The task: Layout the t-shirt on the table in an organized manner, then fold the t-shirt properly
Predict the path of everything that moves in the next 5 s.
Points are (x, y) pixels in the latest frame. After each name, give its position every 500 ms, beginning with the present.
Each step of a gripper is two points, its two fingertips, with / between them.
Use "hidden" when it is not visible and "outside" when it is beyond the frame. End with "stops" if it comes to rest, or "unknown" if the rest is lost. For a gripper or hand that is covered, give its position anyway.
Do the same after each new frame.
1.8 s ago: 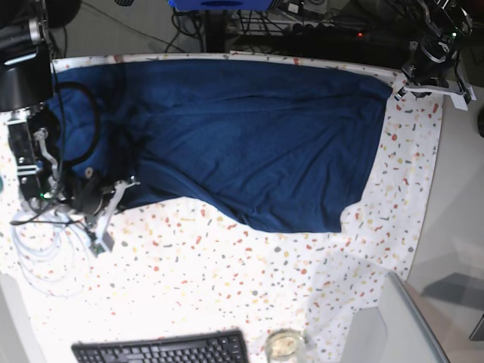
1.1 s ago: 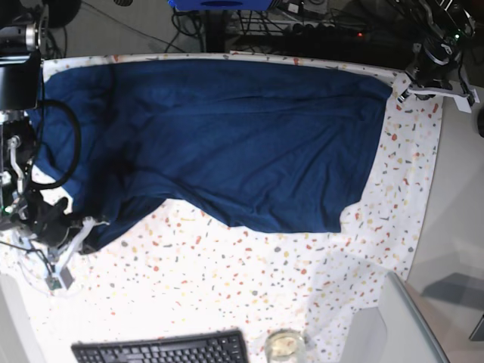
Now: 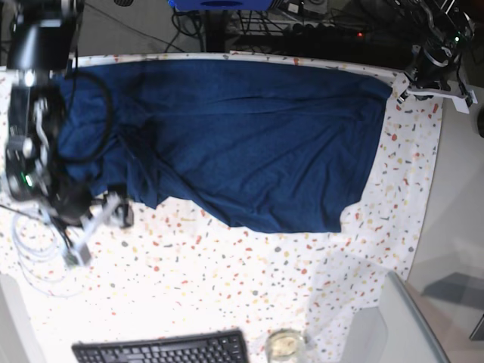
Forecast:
dark blue t-shirt: (213, 141) (213, 141) (213, 141) (213, 141) (213, 141) (210, 147) stops
robot's right gripper: (130, 223)/(99, 224) (148, 211)/(120, 214) (118, 248)/(118, 248) (154, 228)/(125, 231) (147, 210)/(141, 210) (122, 256)/(121, 256) (96, 291)/(95, 291) (108, 258)/(106, 258) (137, 237)/(105, 238) (141, 245)/(114, 243) (127, 265)/(126, 265)

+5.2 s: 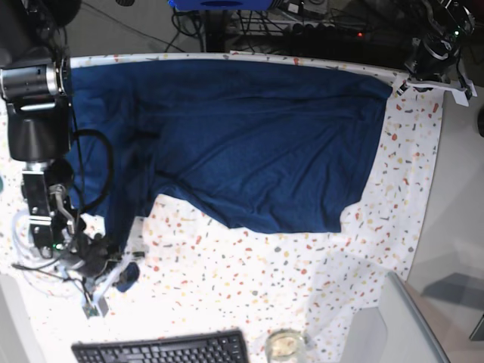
dark blue t-shirt: (210, 150) (207, 159) (206, 161) (204, 164) (205, 163) (207, 158) (208, 152) (209, 148) stops
robot's left gripper: (421, 85)/(421, 85) (430, 91)/(429, 91) (432, 89)/(432, 89) (432, 84)/(432, 84) (438, 90)/(438, 90) (438, 91)/(438, 91) (461, 76)/(461, 76) (468, 66)/(468, 66) (466, 60)/(466, 61) (466, 58)/(466, 58) (463, 67)/(463, 67)
robot's right gripper: (121, 287)/(120, 287) outside outside outside outside (90, 306)/(88, 307) (193, 192)/(191, 193) (272, 155)/(271, 156) (294, 177)/(293, 178) (338, 179)/(337, 180) (248, 235)/(212, 254)

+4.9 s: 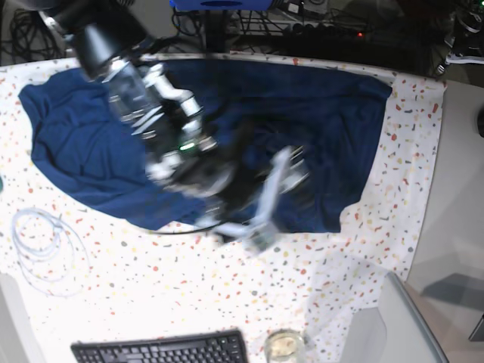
robot's left gripper: (466, 63)/(466, 63) (370, 135)/(370, 135) (338, 122)/(338, 122) (347, 119)/(347, 119) (358, 118)/(358, 118) (359, 119)/(359, 119) (366, 111)/(366, 111) (386, 129)/(386, 129) (406, 140)/(406, 140) (411, 143)/(411, 143) (415, 153)/(415, 153)
robot's right gripper: (307, 209)/(270, 235) (51, 206)/(48, 207) (69, 195)/(68, 195) (44, 202)/(44, 202) (48, 215)/(48, 215) (67, 207)/(67, 207) (52, 205)/(52, 205) (35, 242)/(35, 242) (82, 214)/(58, 212) (91, 207)/(66, 208) (77, 206)/(76, 206)

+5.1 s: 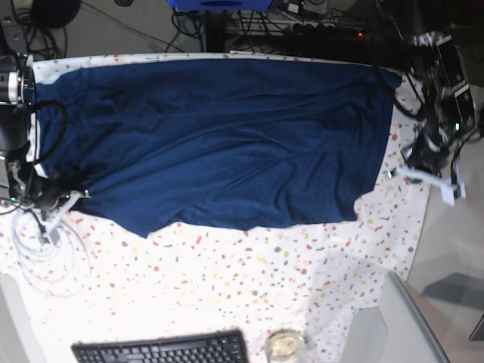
robot's left gripper: (414, 176)/(414, 176) (388, 219)/(361, 234) (362, 221)/(356, 224) (360, 235)/(360, 235) (378, 207)/(355, 222) (358, 211)/(345, 219) (355, 224)/(354, 225) (348, 226)/(347, 226) (340, 155)/(339, 155) (359, 156)/(335, 155) (385, 159)/(352, 166)

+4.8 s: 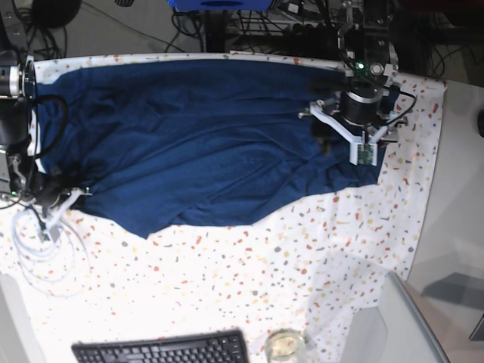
robot's left gripper: (370, 153)/(334, 153) (365, 157)/(334, 164) (363, 162)/(330, 165) (356, 185)/(328, 162) (359, 178)/(339, 152) (329, 165)/(315, 149) (324, 169)/(311, 154) (327, 167)/(315, 152) (328, 156)/(323, 151) (326, 165)/(323, 162) (340, 188)/(340, 188)

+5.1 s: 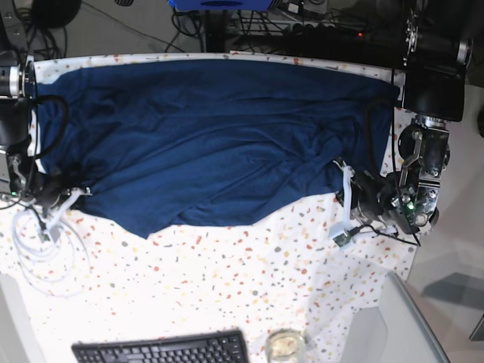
dark blue t-shirt: (209, 141) (209, 141) (209, 141) (209, 141) (209, 141) (209, 141) (210, 142) (212, 144) (213, 147) (214, 147) (216, 153)
robot's left gripper: (340, 196)/(340, 196) (329, 167)/(318, 154) (324, 158)/(318, 151) (326, 161)/(316, 149) (338, 156)/(329, 146) (329, 152)/(326, 149) (334, 164)/(333, 163) (359, 233)/(358, 232) (348, 250)/(347, 249) (350, 235)/(350, 234) (365, 258)/(364, 257)

